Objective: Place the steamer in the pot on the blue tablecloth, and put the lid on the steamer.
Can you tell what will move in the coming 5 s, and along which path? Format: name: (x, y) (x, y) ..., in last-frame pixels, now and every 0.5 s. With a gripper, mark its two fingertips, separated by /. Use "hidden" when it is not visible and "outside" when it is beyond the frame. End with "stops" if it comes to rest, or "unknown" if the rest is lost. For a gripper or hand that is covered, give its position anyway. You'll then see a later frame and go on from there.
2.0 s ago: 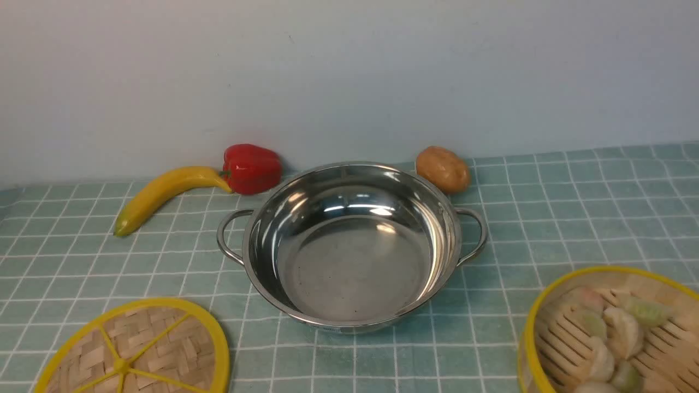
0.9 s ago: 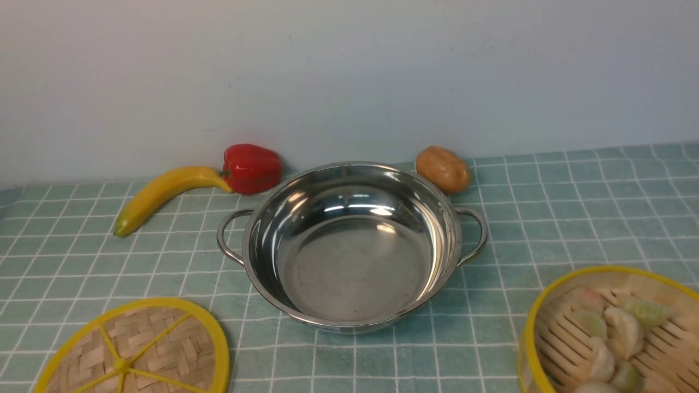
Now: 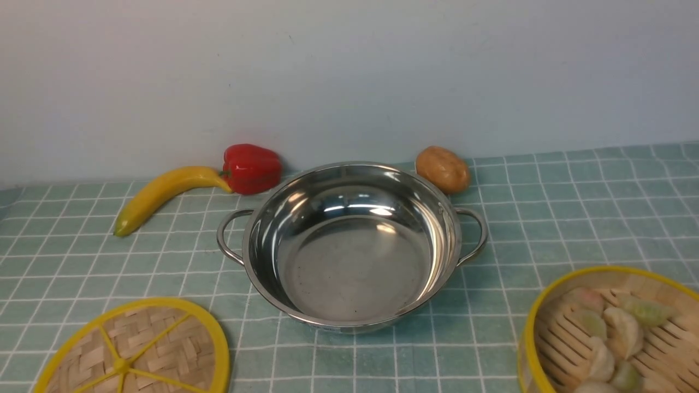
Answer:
yellow-rimmed bamboo steamer with dumplings: (625, 351) (625, 351) (625, 352) (625, 353) (625, 354) (647, 324) (595, 195) (509, 188) (420, 217) (362, 236) (352, 243)
robot's right gripper: outside (627, 369)/(641, 361) outside outside outside outside (560, 279)/(567, 276) (378, 240)/(382, 235) (362, 303)/(365, 298) (358, 319)/(360, 314) (356, 326)/(366, 304)

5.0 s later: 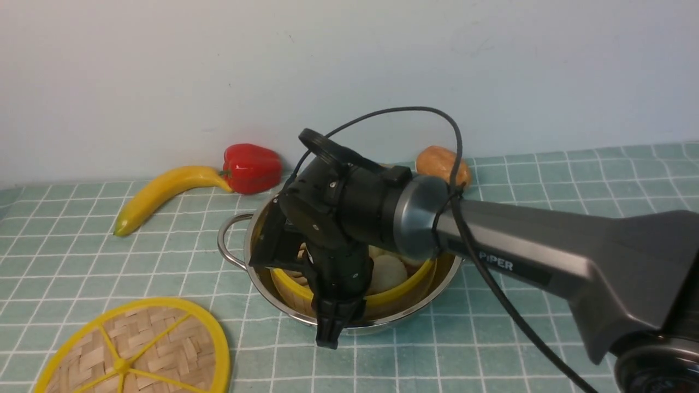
robot's right gripper: (356, 326)/(366, 304) (353, 264)/(370, 233) (448, 86)/(448, 86) outside outside outside outside outside outside outside outside

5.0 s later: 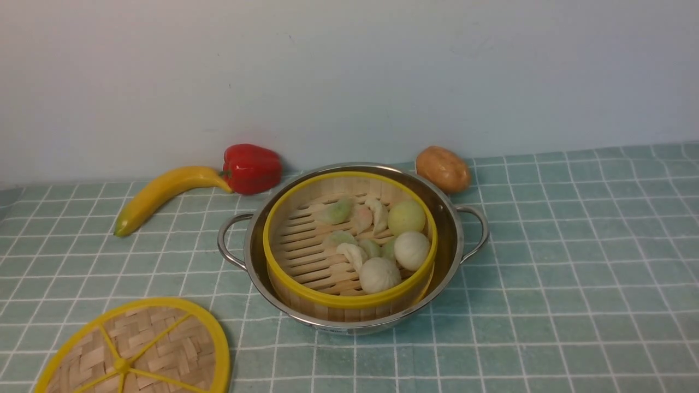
woven bamboo lid with yellow spokes: (129, 373) (129, 373) (129, 373) (129, 373) (129, 373) (129, 373) (129, 373) (102, 272) (160, 227) (274, 220) (342, 216)
robot's left gripper: (11, 386)/(43, 388) (25, 357)/(48, 351) outside outside outside/(20, 340) (60, 343)/(88, 337) (80, 360)/(98, 356) (42, 313)/(55, 313) (222, 142)/(231, 147) (312, 186)/(318, 192) (320, 182)/(326, 188)

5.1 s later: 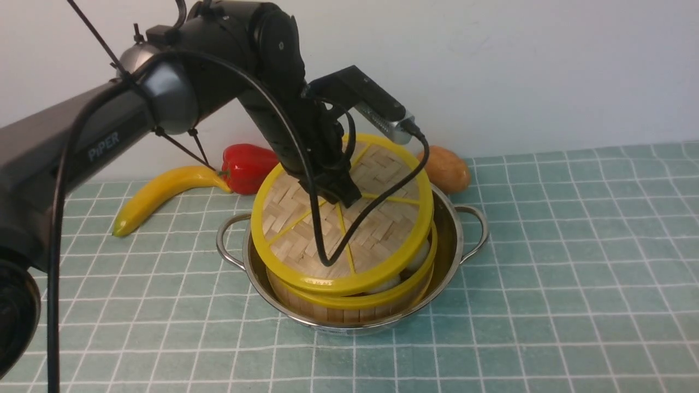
woven bamboo lid with yellow spokes: (342, 216) (347, 226) (352, 226) (356, 220) (353, 219) (349, 218) (349, 216) (326, 236) (340, 240) (345, 238) (349, 236)
robot's left gripper: (320, 182)/(326, 188) (325, 190)/(331, 196) (339, 201)/(344, 208) (344, 183)/(349, 189) (341, 154)/(347, 161) (337, 181)/(343, 187) (335, 177)/(342, 182) (308, 195)/(315, 201) (324, 202)/(331, 208) (334, 197)/(341, 203) (336, 196)/(342, 202)

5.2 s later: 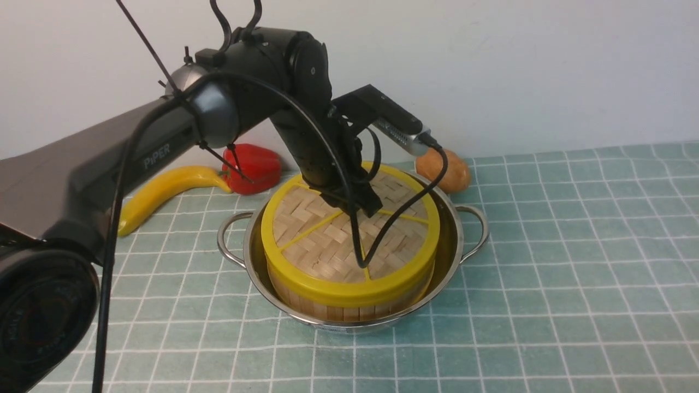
robot's left gripper: (336, 195)/(342, 201) (328, 193)/(344, 207) outside outside (117, 108)/(138, 118) (4, 343)/(31, 346) (14, 386)/(43, 390) (16, 389)/(44, 392) outside/(23, 389) stops

